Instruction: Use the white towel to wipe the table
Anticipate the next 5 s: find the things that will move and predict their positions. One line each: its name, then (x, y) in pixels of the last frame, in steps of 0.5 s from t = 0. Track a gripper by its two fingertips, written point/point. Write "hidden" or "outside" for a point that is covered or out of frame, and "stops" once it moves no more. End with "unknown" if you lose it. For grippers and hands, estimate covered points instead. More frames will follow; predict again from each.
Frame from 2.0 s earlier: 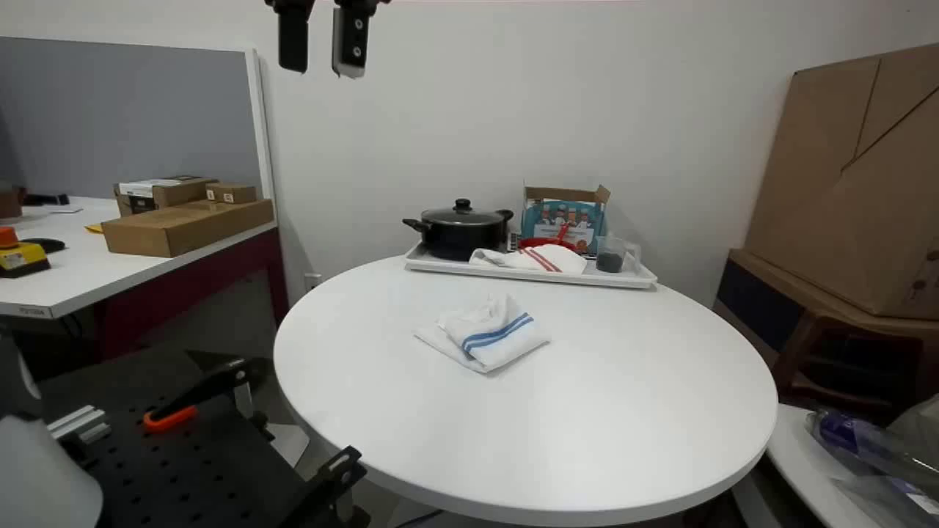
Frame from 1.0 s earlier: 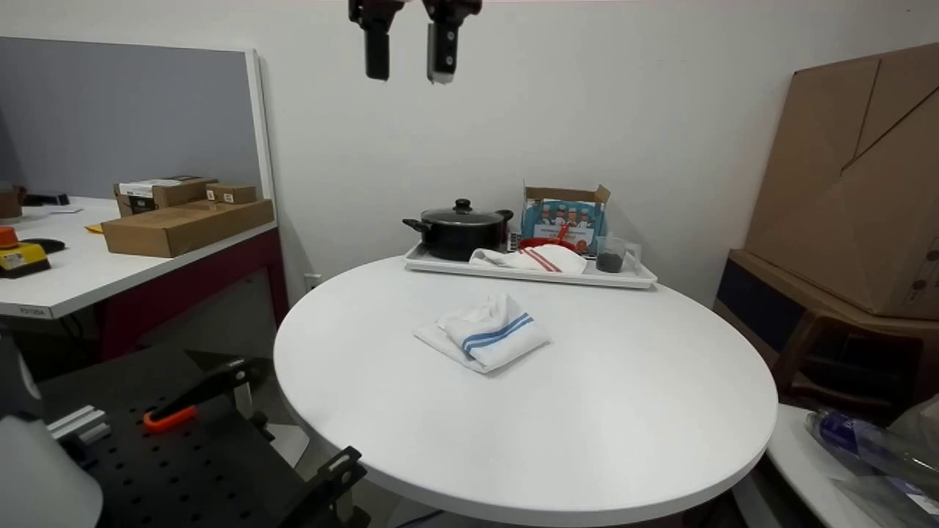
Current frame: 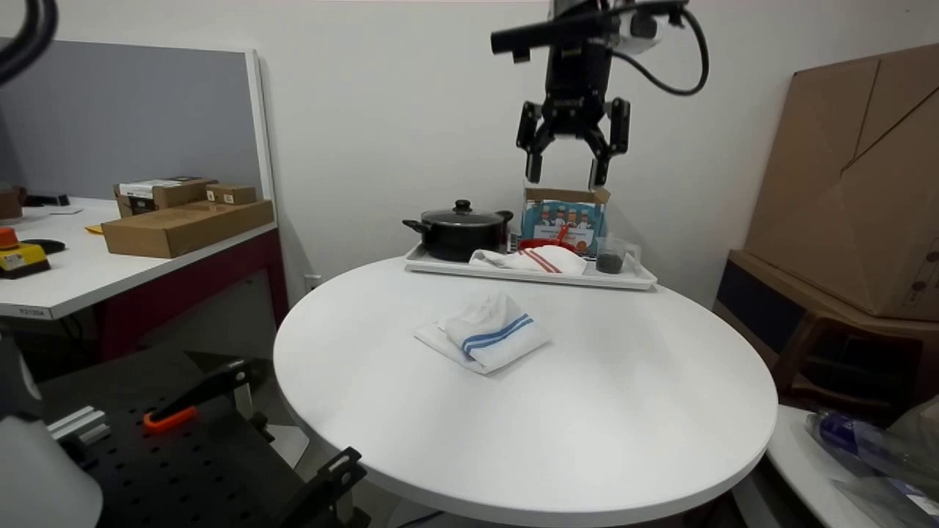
white towel with blue stripes: (484, 334) (484, 334) (484, 334) (484, 335) (481, 335) (474, 334) (455, 338) (431, 346) (403, 342) (379, 333) (379, 332)
gripper: (594, 190)/(537, 184) (574, 274)/(527, 263) (533, 307)/(489, 297) (533, 342)/(488, 334) (516, 347)/(490, 344) (507, 346)/(485, 345) (488, 349)/(482, 349) (468, 352)/(462, 354) (442, 348)/(437, 350) (417, 338)/(411, 340) (417, 337)/(412, 339)

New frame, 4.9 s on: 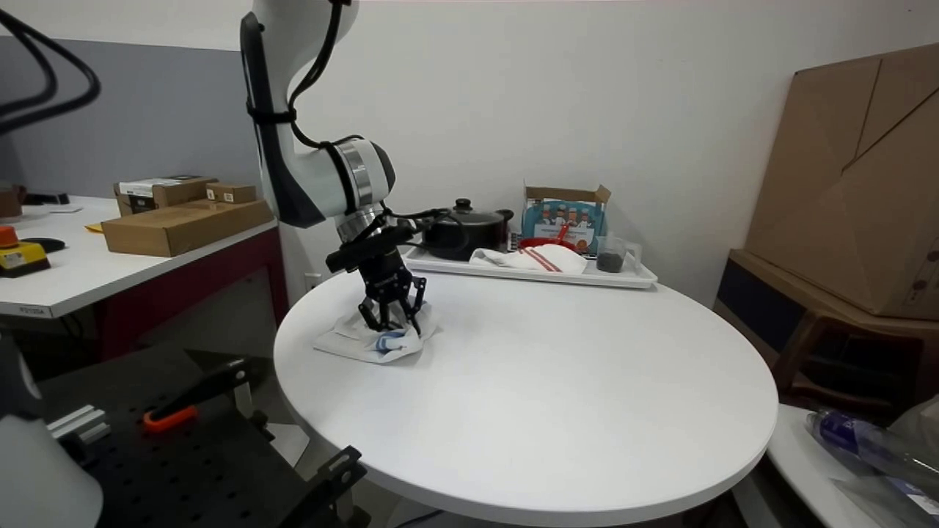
white towel with blue stripes: (379, 333) (381, 326) (378, 313) (369, 300) (354, 292) (353, 293) (382, 300) (456, 314) (526, 327) (596, 341) (600, 352)
gripper: (417, 337)/(412, 339) (420, 330)/(415, 332) (416, 316)/(411, 319) (401, 300)/(397, 302) (384, 293)/(380, 296) (382, 293)/(378, 296) (408, 300)/(404, 303) (487, 316)/(483, 318) (552, 326)/(548, 328) (632, 337)/(626, 338) (632, 361)/(626, 361)

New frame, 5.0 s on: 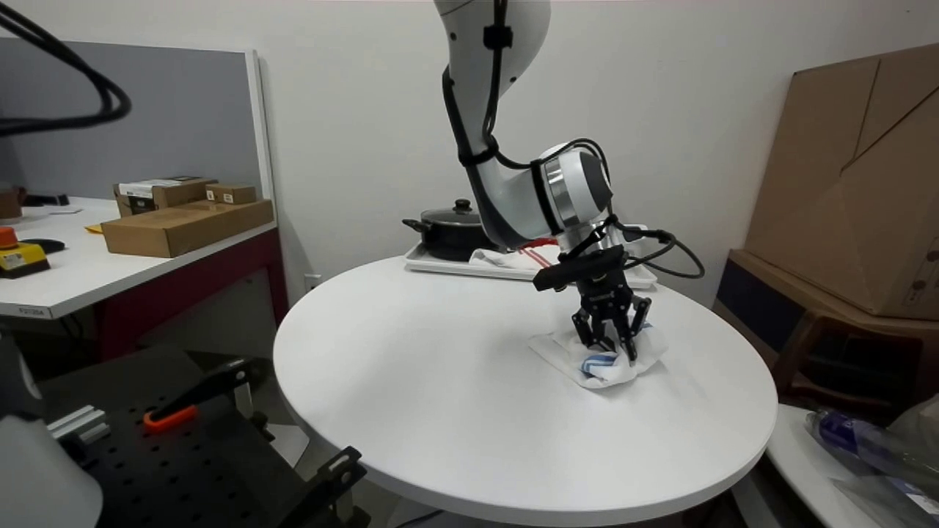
white towel with blue stripes: (600, 352) (544, 342) (468, 318) (404, 307) (378, 306) (384, 309) (432, 309) (485, 309) (500, 311) (488, 317) (448, 326)
gripper: (632, 361)/(626, 361) (576, 356)/(571, 357) (503, 326)/(498, 327) (430, 305)/(425, 307) (411, 301)/(406, 303) (416, 306)/(412, 308) (459, 301)/(455, 304) (517, 296)/(512, 298) (530, 297)/(525, 299) (516, 301)/(511, 303) (486, 324)/(481, 326)

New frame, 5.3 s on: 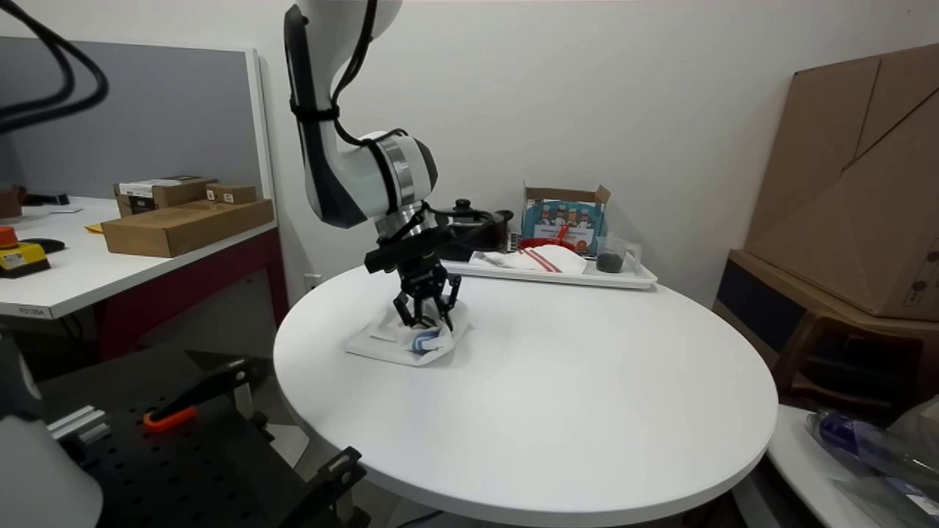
white towel with blue stripes: (412, 333) (387, 330) (374, 328) (436, 338) (498, 347) (567, 359) (615, 382) (577, 386) (499, 359) (427, 327) (383, 315)
gripper: (449, 332)/(444, 334) (407, 326)/(402, 329) (414, 323)/(409, 325) (479, 325)/(475, 327) (534, 345)/(529, 346) (597, 365)/(591, 365) (656, 387)/(649, 387) (612, 416)/(605, 415) (531, 370)/(525, 371) (457, 323)/(452, 325) (416, 317)/(411, 319)

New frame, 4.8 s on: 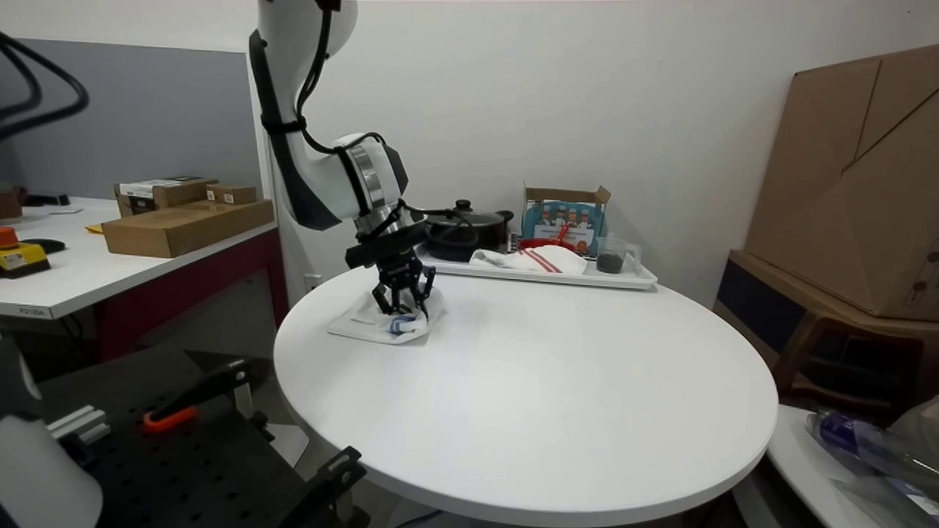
white towel with blue stripes: (389, 315) (374, 317) (382, 340) (428, 368) (487, 365) (546, 361) (597, 372) (631, 399) (605, 403) (534, 383) (460, 356)
gripper: (424, 319)/(419, 320) (410, 317)/(405, 319) (422, 341)/(417, 344) (469, 375)/(463, 377) (523, 374)/(517, 376) (586, 347)/(580, 349) (629, 370)/(622, 371) (677, 406)/(670, 406) (653, 427)/(646, 426) (559, 394)/(553, 394) (486, 354)/(481, 355)

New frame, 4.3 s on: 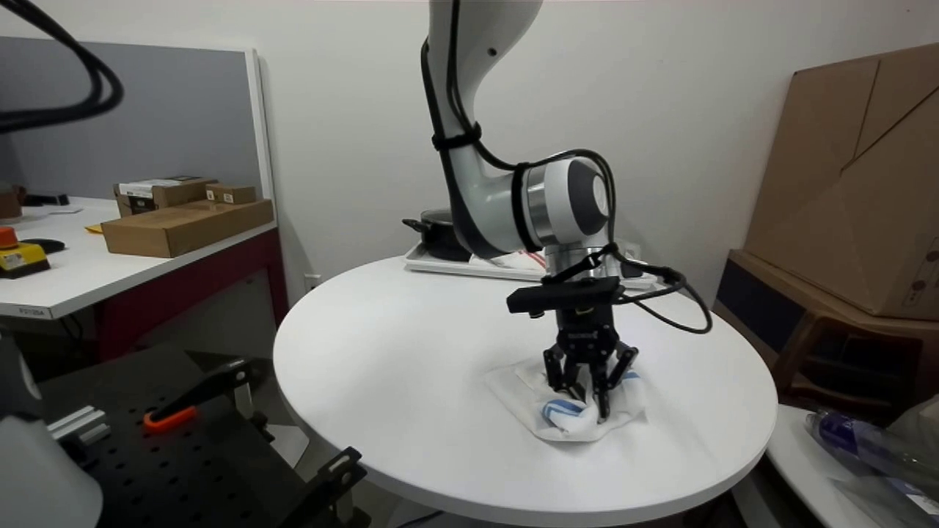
white towel with blue stripes: (568, 396) (495, 369) (422, 341) (369, 323) (376, 334) (431, 372) (486, 410) (561, 373) (557, 354) (531, 342) (516, 334)
gripper: (601, 418)/(594, 417) (515, 373)/(510, 374) (449, 335)/(444, 337) (402, 320)/(398, 323) (408, 333)/(404, 336) (458, 381)/(452, 384) (534, 423)/(527, 425) (615, 369)/(609, 371) (583, 321)/(577, 324) (545, 309)/(514, 315) (513, 263)/(468, 267)

